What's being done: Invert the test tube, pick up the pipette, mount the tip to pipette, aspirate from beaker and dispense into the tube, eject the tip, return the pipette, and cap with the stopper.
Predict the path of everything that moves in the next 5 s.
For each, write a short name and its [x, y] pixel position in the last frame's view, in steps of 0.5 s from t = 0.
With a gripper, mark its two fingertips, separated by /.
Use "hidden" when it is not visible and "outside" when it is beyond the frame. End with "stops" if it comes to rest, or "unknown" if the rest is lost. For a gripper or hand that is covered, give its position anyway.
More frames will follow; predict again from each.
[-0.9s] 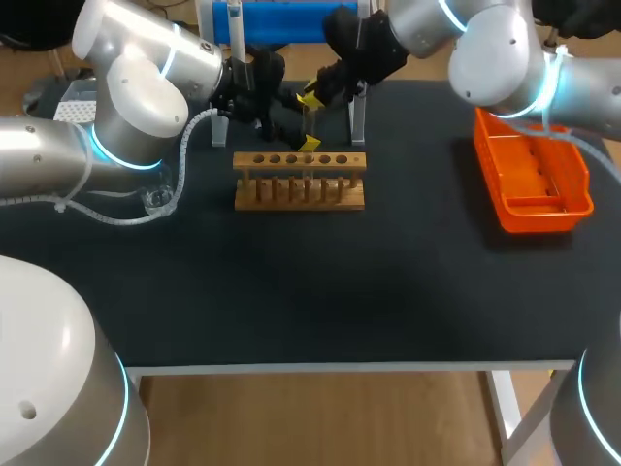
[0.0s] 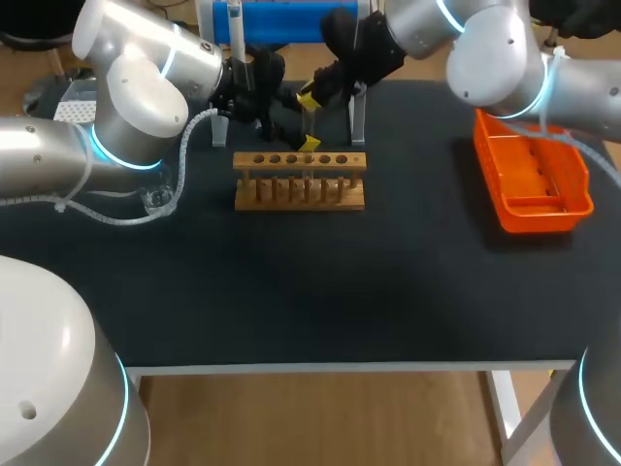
robot's right gripper: [300, 104]/[301, 98] [298, 103]/[300, 97] [298, 105]/[299, 99] [298, 105]/[299, 99] [299, 103]/[300, 97] [299, 101]/[301, 95] [300, 106]/[302, 100] [299, 99]/[301, 93] [299, 104]/[301, 97] [300, 109]/[302, 103] [298, 121]/[303, 103]

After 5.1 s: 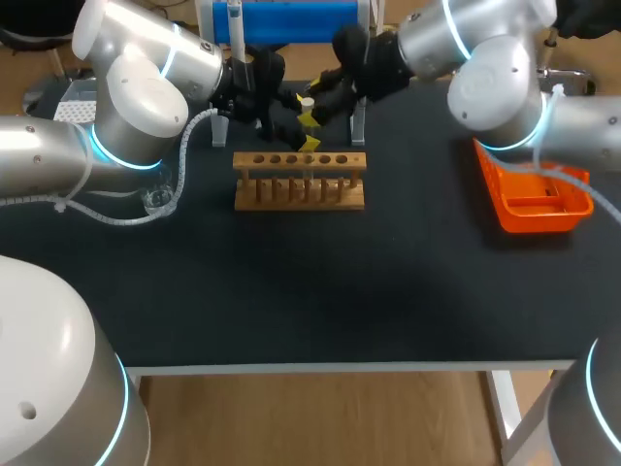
robot's right gripper: [297, 121]/[303, 97] [302, 116]/[306, 83] [307, 112]/[305, 82] [306, 98]/[305, 91] [305, 94]/[305, 94] [298, 96]/[298, 95] [296, 101]/[296, 101] [295, 98]/[295, 98] [301, 84]/[299, 77] [341, 117]/[338, 85] [355, 140]/[356, 106]

